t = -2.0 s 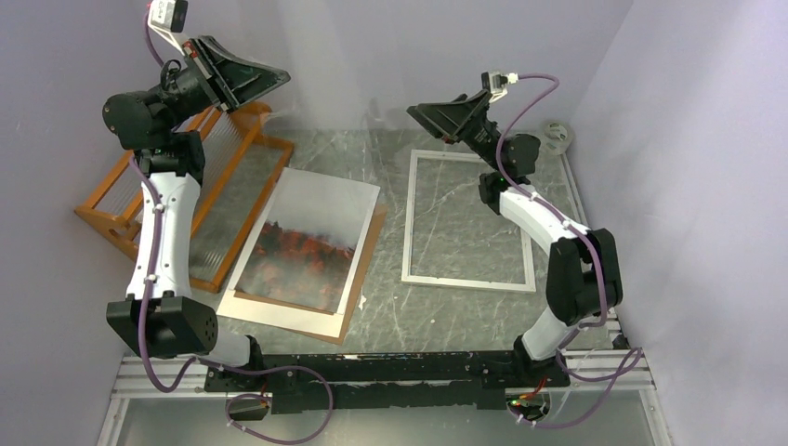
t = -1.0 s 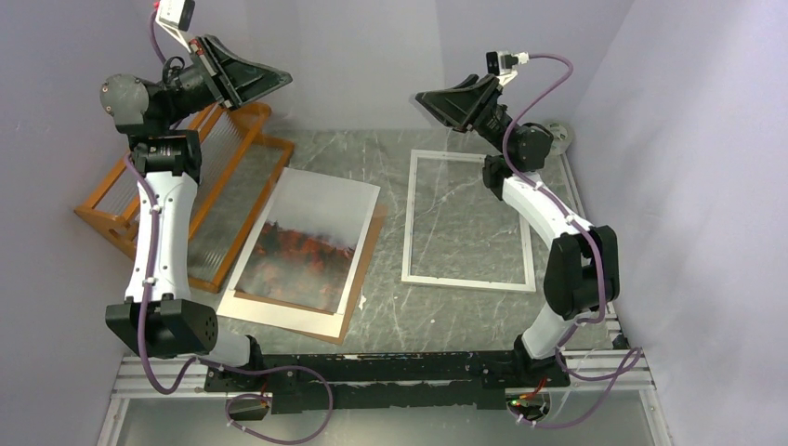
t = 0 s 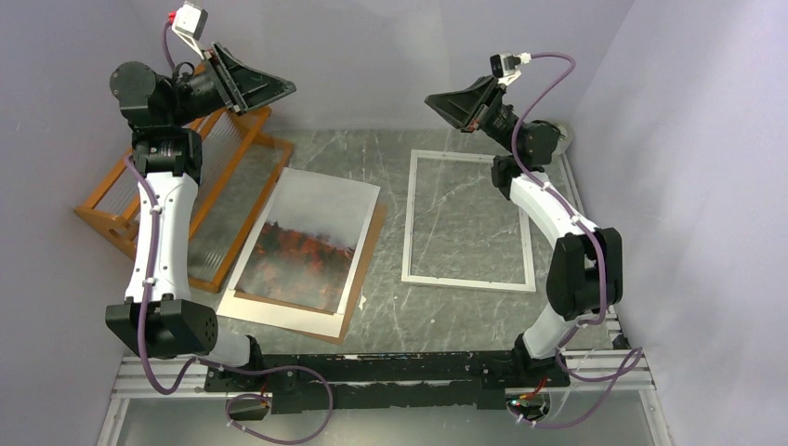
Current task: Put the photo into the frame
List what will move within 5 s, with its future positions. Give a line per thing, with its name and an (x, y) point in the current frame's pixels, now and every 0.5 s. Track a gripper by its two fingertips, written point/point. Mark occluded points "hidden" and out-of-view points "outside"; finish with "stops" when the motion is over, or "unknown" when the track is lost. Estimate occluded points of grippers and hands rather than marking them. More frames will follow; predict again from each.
clear plastic sheet: (376, 76) (452, 117) (452, 178) (461, 198) (465, 210) stops
robot's left gripper: (292, 86)/(292, 84) (291, 134)/(305, 120) (332, 187)/(349, 173) (352, 199)/(370, 187) (375, 207)/(393, 197) (389, 203)/(406, 194) (393, 203)/(407, 195) (396, 203)/(408, 196) (407, 207)/(417, 204) (407, 209)/(420, 207) (409, 210)/(413, 210)
robot's right gripper: (427, 96)/(427, 97) (456, 121)/(456, 122) (450, 149)/(450, 149) (476, 175)/(477, 175) (488, 195)/(488, 195) (506, 197)/(506, 197) (509, 201)/(509, 201) (509, 203)/(510, 204) (504, 203)/(506, 205) stops

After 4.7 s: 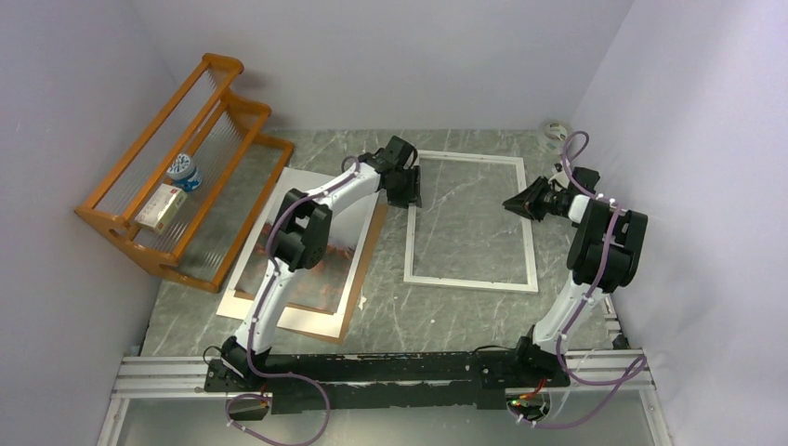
clear plastic sheet: (468, 218) (465, 215) (462, 211) (455, 198) (453, 180) (435, 180) (425, 178) (421, 174) (416, 180) (412, 226) (414, 233)
white picture frame: (470, 221) (456, 229) (442, 237) (421, 242) (414, 239) stops
robot's left gripper: (407, 209)/(420, 208) (409, 210)/(413, 210) (379, 223)/(384, 223) (361, 222)/(365, 222) (354, 226)/(357, 225) (333, 220)/(349, 214) (323, 224)/(340, 218) (315, 224)/(332, 217) (305, 226)/(326, 216) (311, 230)/(336, 217) (327, 231)/(347, 218)
robot's right gripper: (503, 203)/(505, 205) (505, 197)/(506, 199) (487, 184)/(487, 184) (468, 178)/(468, 178) (462, 163)/(463, 163) (432, 166)/(432, 167) (429, 164)/(429, 164) (422, 158)/(422, 159) (416, 166)/(416, 167) (433, 211)/(434, 212) (444, 214)/(444, 215)

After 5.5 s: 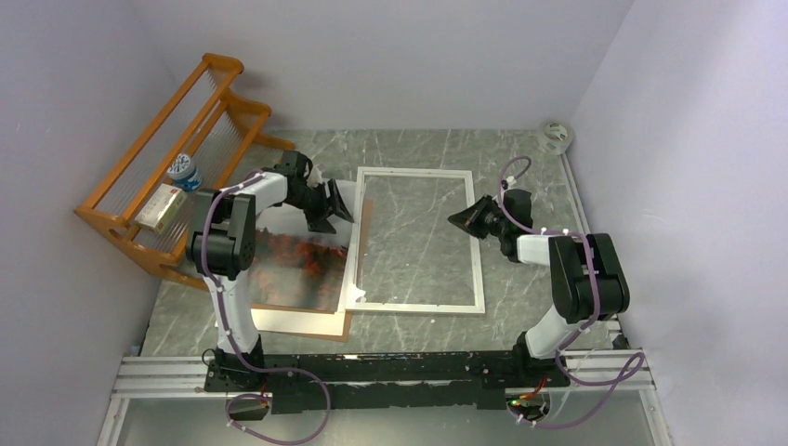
robot's right gripper: (450, 218)/(450, 218) (454, 220)/(454, 220) (453, 219)/(453, 219) (450, 218)/(450, 218) (450, 215)/(450, 216) (449, 212)/(450, 212) (448, 209)/(448, 209) (447, 205)/(447, 205) stops

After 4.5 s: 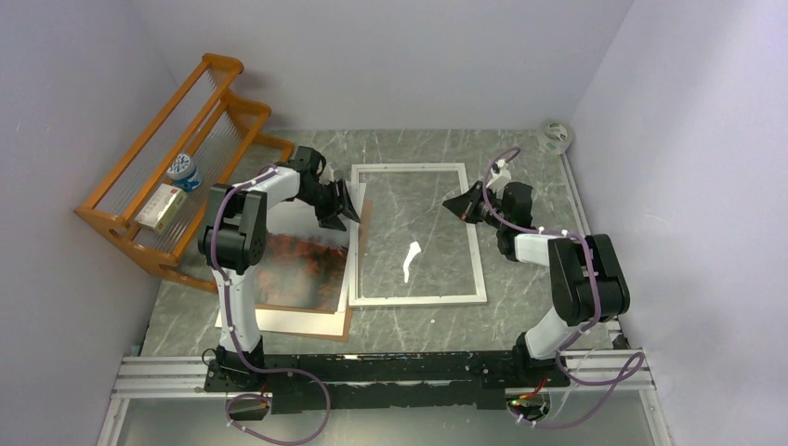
robot's right gripper: (443, 202)/(444, 202) (444, 201)/(444, 201) (445, 205)/(445, 205) (447, 208)/(447, 208) (440, 206)/(442, 207) (435, 207)/(443, 211) (435, 207)/(443, 211) (434, 205)/(450, 212) (460, 197)/(483, 207) (458, 218)/(482, 228) (452, 219)/(473, 231)

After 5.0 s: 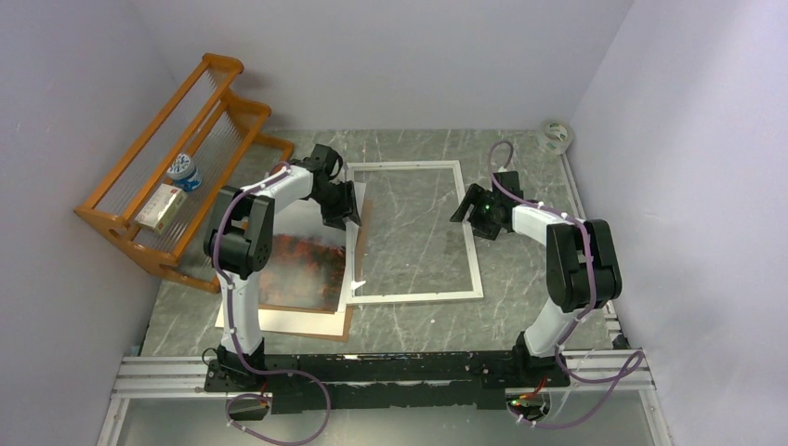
clear plastic sheet: (409, 232) (416, 230) (431, 227) (436, 227) (437, 227) stops
white picture frame: (409, 232) (416, 230) (431, 227) (436, 227) (437, 227) stops
robot's left gripper: (347, 229)/(361, 225) (354, 228)/(368, 224) (370, 222)/(383, 218) (378, 220)/(396, 218) (352, 208)/(377, 207) (296, 258)/(318, 251) (292, 301)/(307, 294) (304, 319)/(317, 313) (320, 317)/(333, 312) (321, 303)/(341, 298) (322, 297)/(337, 295)
robot's right gripper: (452, 219)/(473, 231) (459, 216)/(478, 230) (476, 213)/(493, 228) (492, 209)/(509, 226) (481, 192)/(498, 208) (382, 233)/(400, 244) (346, 285)/(360, 291) (349, 293)/(367, 298) (365, 288)/(384, 291) (378, 292)/(396, 296) (372, 301)/(385, 304)

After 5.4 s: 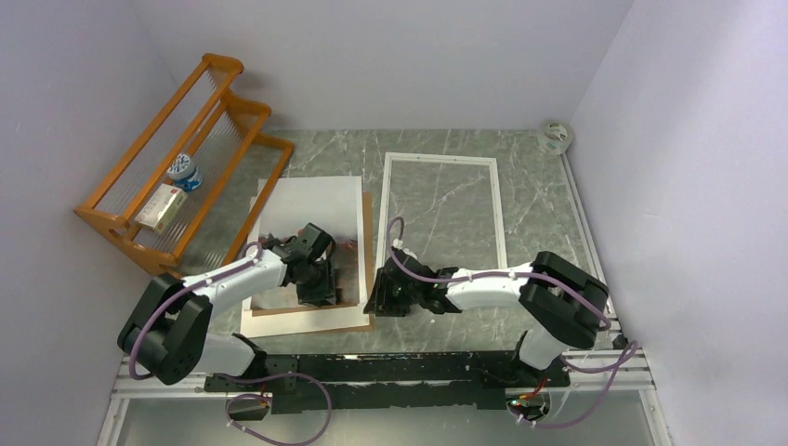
autumn forest photo: (308, 241) (308, 241) (309, 241) (309, 240) (308, 241) (304, 241) (299, 244) (293, 249) (296, 250) (302, 250) (307, 250)
robot's left gripper: (321, 305)/(335, 302) (329, 307)/(340, 305) (334, 308)/(344, 306) (334, 307)/(345, 305) (334, 307)/(345, 305) (334, 307)/(345, 305) (334, 307)/(345, 305) (335, 307)/(346, 305) (342, 311)/(353, 309) stops
robot's right gripper: (364, 310)/(375, 312) (360, 315)/(369, 317) (351, 314)/(367, 317) (344, 311)/(364, 317) (346, 318)/(365, 313) (341, 324)/(362, 308) (345, 323)/(364, 305) (350, 320)/(368, 303) (370, 317)/(393, 308) (371, 315)/(388, 318) (372, 323)/(386, 330)

